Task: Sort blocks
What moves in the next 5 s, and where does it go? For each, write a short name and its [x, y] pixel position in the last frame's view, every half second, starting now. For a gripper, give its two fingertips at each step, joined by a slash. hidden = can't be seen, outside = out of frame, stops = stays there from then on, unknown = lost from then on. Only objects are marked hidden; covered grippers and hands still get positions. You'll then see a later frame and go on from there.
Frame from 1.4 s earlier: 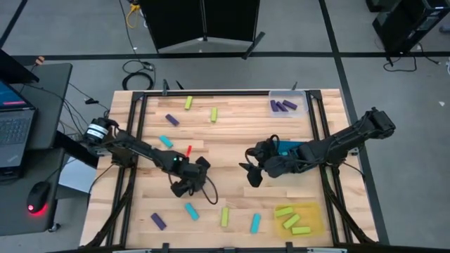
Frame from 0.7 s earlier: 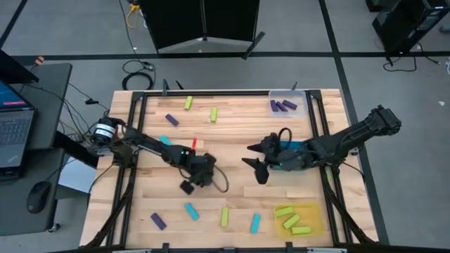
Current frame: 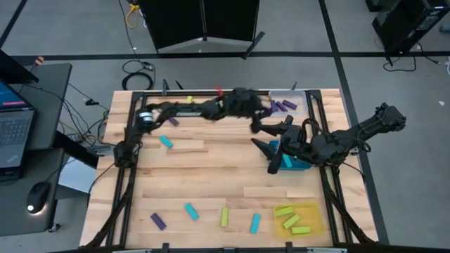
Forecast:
purple block: [266, 112] [271, 106] [276, 100] [283, 105] [285, 105] [285, 105] [285, 105] hidden hidden hidden hidden
robot's left gripper: [269, 109]/[271, 113] [279, 94]/[282, 96] [277, 89]/[284, 97] [272, 84]/[275, 87] [242, 88]/[242, 88] [195, 102]/[195, 102] [189, 106]/[190, 106] [192, 111]/[192, 111] [187, 109]/[187, 109] [180, 107]/[180, 108] [179, 106]/[179, 106]
robot's right gripper: [252, 139]/[257, 126] [252, 139]/[257, 126] [252, 139]/[256, 127] [252, 139]/[256, 126] [243, 125]/[250, 116] [222, 115]/[226, 112] [210, 118]/[218, 114] [208, 118]/[220, 113] [204, 118]/[215, 115] [176, 102]/[184, 99] [198, 101]/[210, 102]

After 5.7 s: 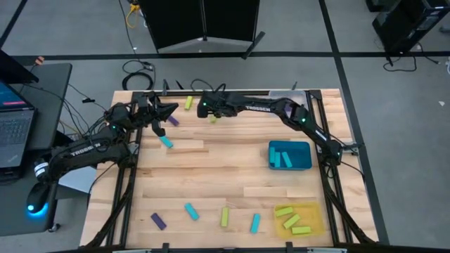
robot's right gripper: [205, 113]/[220, 113] [209, 115]/[225, 115] [209, 117]/[225, 116] [208, 115]/[224, 115] [192, 111]/[207, 107] [187, 102]/[201, 99] [194, 108]/[208, 103] [191, 118]/[202, 108] [190, 114]/[202, 104] [203, 112]/[217, 107] [209, 113]/[224, 110]

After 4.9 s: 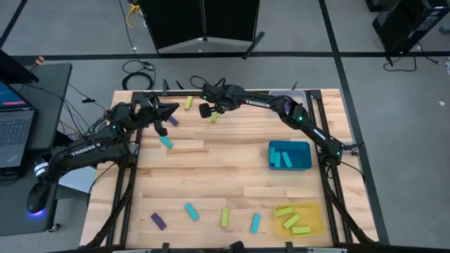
lime green block: [214, 115] [214, 115] hidden hidden [214, 115] hidden hidden hidden hidden hidden [241, 178]
robot's right gripper: [208, 113]/[223, 109] [208, 115]/[223, 112] [199, 111]/[215, 109] [196, 116]/[212, 114] [197, 116]/[212, 113] [205, 118]/[220, 116] [208, 121]/[221, 119] [212, 121]/[216, 121] [210, 123]/[214, 122] [217, 115]/[222, 113] [240, 174]/[244, 169]

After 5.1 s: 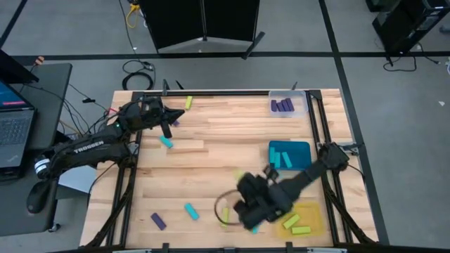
lime green block: [241, 178] [285, 212] hidden hidden hidden hidden hidden hidden hidden hidden hidden
lime green block: [224, 216] [224, 216] [224, 216] [224, 216] [224, 216] [226, 219] [229, 220] [237, 216] [257, 212] [276, 209] [285, 210]
robot's left gripper: [185, 111]/[185, 111] [198, 130]/[198, 131] [205, 161]/[204, 163] [206, 189]/[201, 196] [220, 208]/[211, 214] [231, 215]/[222, 220] [231, 215]/[222, 219] [231, 212]/[227, 215] [263, 208]/[260, 213] [287, 208]/[285, 213] [288, 209]/[284, 220]
robot's right gripper: [246, 188]/[250, 183] [280, 234]/[285, 230] [304, 236]/[310, 234] [297, 227]/[306, 223] [281, 225]/[294, 217] [266, 228]/[279, 215] [266, 228]/[278, 214] [261, 226]/[271, 211] [256, 222]/[265, 202] [250, 218]/[259, 198] [249, 219]/[258, 199]

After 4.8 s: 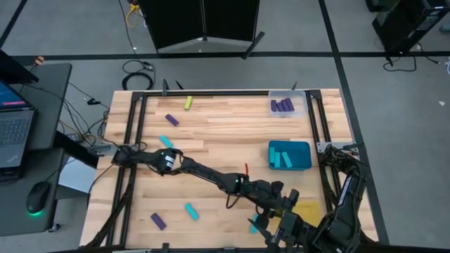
robot's left gripper: [289, 212]/[286, 218] [288, 201]/[283, 214] [259, 181]/[258, 188] [202, 155]/[202, 161] [181, 141]/[182, 147] [173, 138]/[175, 143] [174, 138]/[176, 143] [177, 140]/[179, 145] [173, 138]/[173, 144] stops
robot's right gripper: [249, 219]/[258, 198] [250, 219]/[259, 198] [262, 229]/[274, 205] [229, 224]/[236, 205] [233, 222]/[245, 214] [237, 227]/[249, 222] [224, 227]/[235, 221] [189, 211]/[195, 202] [163, 211]/[165, 196] [170, 207]/[174, 193] [197, 215]/[202, 202]

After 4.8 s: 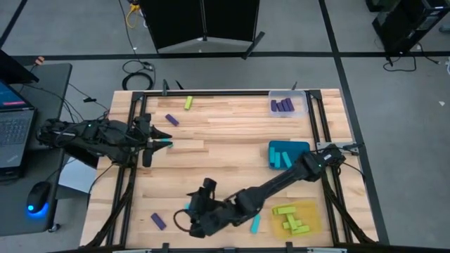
robot's left gripper: [172, 136]/[172, 142] [172, 136]/[173, 142] [172, 136]/[173, 142] [173, 135]/[173, 142] [173, 135]/[173, 141] [173, 134]/[174, 139] [178, 136]/[179, 141] stops
robot's right gripper: [183, 210]/[187, 196] [225, 236]/[230, 223] [244, 233]/[256, 228] [244, 231]/[257, 227] [244, 232]/[241, 216] [259, 227]/[249, 215] [260, 235]/[249, 226] [263, 231]/[252, 222] [259, 229]/[254, 225] [251, 225]/[247, 221] [236, 194]/[234, 189]

